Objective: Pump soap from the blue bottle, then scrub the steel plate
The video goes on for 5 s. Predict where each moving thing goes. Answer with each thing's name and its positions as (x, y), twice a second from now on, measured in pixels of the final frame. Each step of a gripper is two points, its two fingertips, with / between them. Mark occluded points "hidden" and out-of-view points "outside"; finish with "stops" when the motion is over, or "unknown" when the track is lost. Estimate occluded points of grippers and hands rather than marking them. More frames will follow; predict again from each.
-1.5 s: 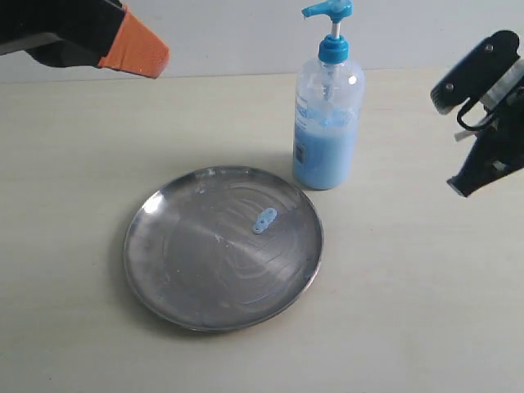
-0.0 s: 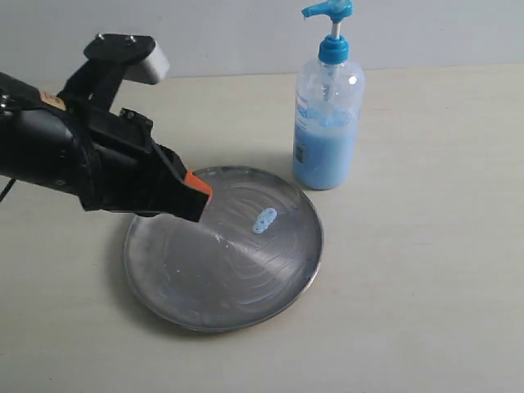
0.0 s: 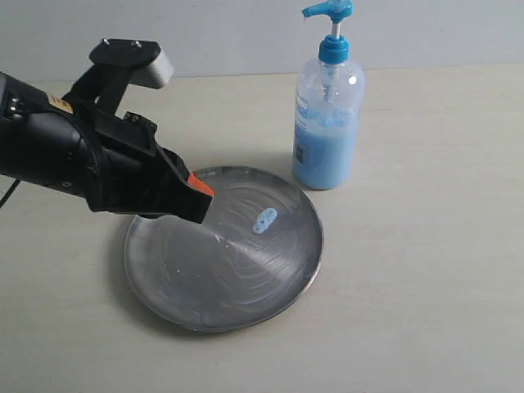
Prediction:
robot's left gripper: (206, 203)/(207, 203) (235, 217)/(236, 217) (269, 223)/(270, 223) (269, 231)/(270, 231) (270, 212)/(271, 213) (273, 225)/(273, 225) (276, 230)/(277, 230) (273, 215)/(274, 215) (270, 219)/(270, 220) (270, 232)/(271, 232) (273, 223)/(273, 223)

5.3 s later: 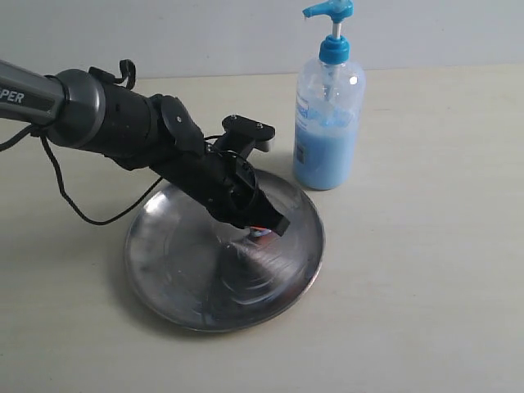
robot's left gripper: (271, 227)/(272, 228) (283, 215)/(284, 215) (284, 208)/(285, 208) (273, 208)/(273, 208) (260, 228)/(260, 229) (286, 222)/(286, 223) (291, 201)/(292, 201) (285, 217)/(286, 217) (265, 209)/(265, 210) (262, 227)/(263, 227) (278, 238)/(279, 238)

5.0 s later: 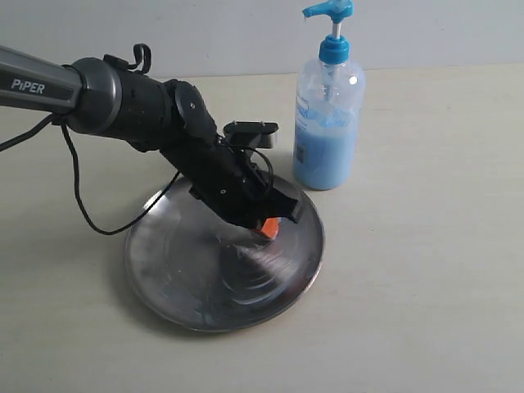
robot's left gripper: (279, 237)/(279, 237) (280, 209)/(280, 209) (263, 223)/(263, 223) (285, 222)/(286, 222) (281, 207)/(282, 208) (283, 221)/(284, 221) (277, 249)/(277, 249) (261, 215)/(261, 215) (283, 232)/(284, 232) (251, 234)/(251, 234) (277, 212)/(278, 212)

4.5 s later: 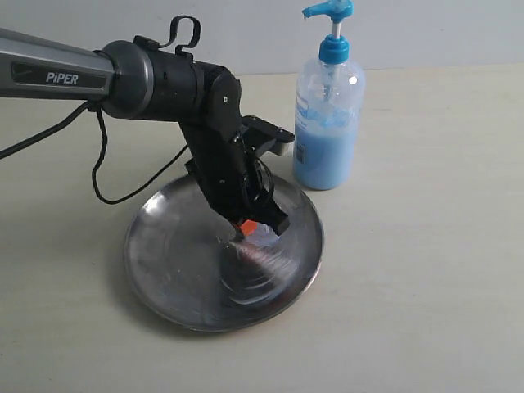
robot's left gripper: (251, 234)/(251, 234) (277, 212)/(278, 212) (274, 230)/(274, 231) (256, 223)/(257, 224) (282, 241)/(283, 242) (256, 217)/(256, 217) (275, 238)/(275, 239) (289, 215)/(290, 216) (263, 184)/(264, 184) (257, 132)/(258, 133) (238, 92)/(239, 92)

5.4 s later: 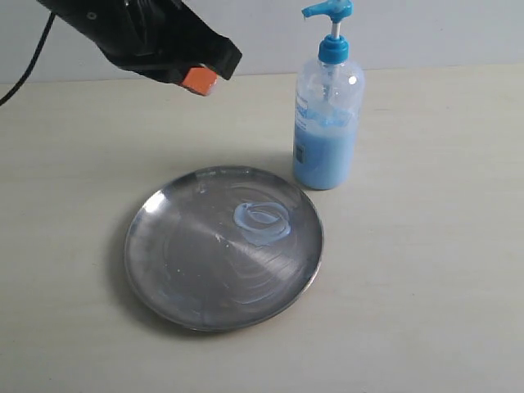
robot's left gripper: (209, 82)/(210, 82) (156, 70)/(157, 70) (64, 76)/(65, 77) outside outside outside outside outside outside outside outside

